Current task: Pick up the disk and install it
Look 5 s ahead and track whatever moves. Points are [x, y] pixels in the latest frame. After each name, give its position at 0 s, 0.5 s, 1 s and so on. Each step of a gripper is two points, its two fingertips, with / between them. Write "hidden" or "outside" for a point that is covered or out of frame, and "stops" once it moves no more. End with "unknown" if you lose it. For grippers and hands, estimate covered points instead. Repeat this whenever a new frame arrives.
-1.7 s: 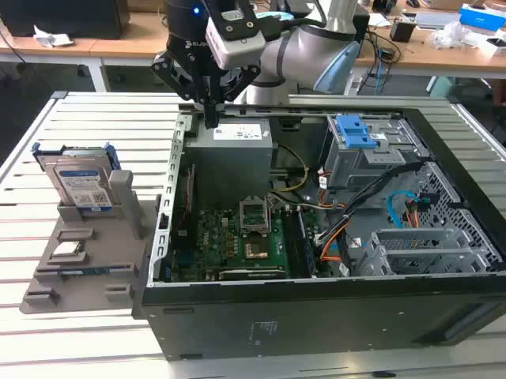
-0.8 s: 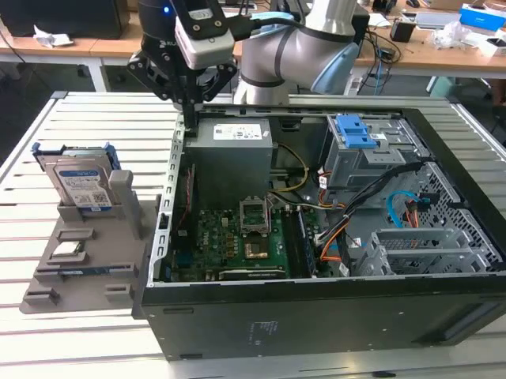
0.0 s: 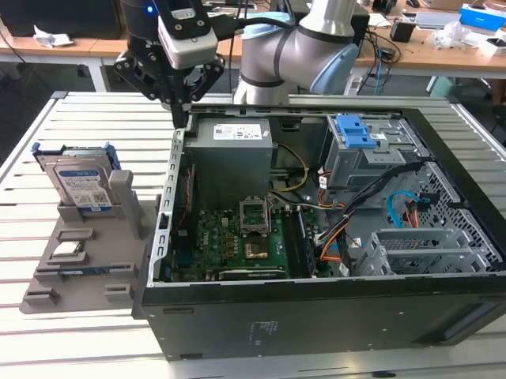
black two-finger gripper: [177, 127]/[183, 127] [165, 127]/[172, 127] [155, 127]/[161, 127] [146, 127]/[152, 127] [134, 127]/[141, 127] [125, 127]/[132, 127] [118, 127]/[124, 127] [111, 127]/[117, 127] [103, 127]/[110, 127] [94, 127]/[101, 127] [84, 127]/[90, 127]

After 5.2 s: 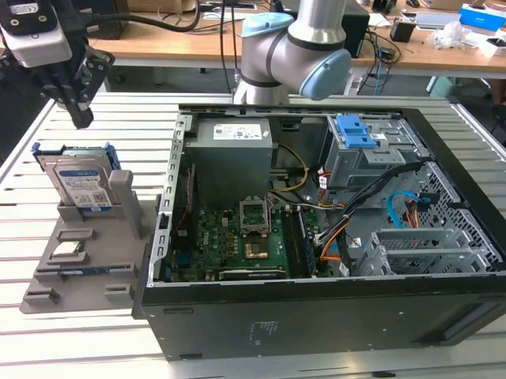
black two-finger gripper: [80, 127]/[86, 127] [72, 127]/[78, 127] [61, 127]/[67, 127] [54, 127]/[60, 127] [45, 127]/[51, 126] [35, 127]/[41, 126] [28, 127]/[34, 126] [21, 127]/[28, 126] [16, 127]/[22, 126] [12, 127]/[18, 126] [8, 127]/[13, 126]

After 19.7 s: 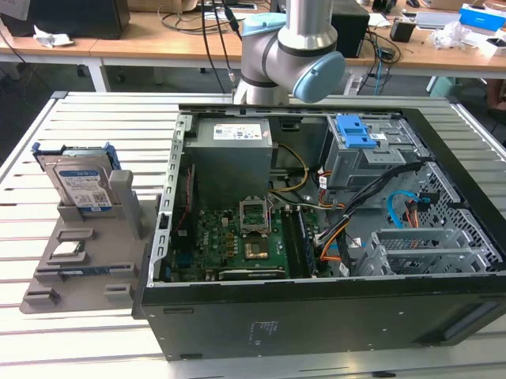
black two-finger gripper: outside outside outside outside outside [7, 133]/[9, 129] [9, 133]/[11, 129] [13, 134]/[15, 130] [16, 134]/[19, 130] [20, 135]/[22, 131] [23, 136]/[25, 132]

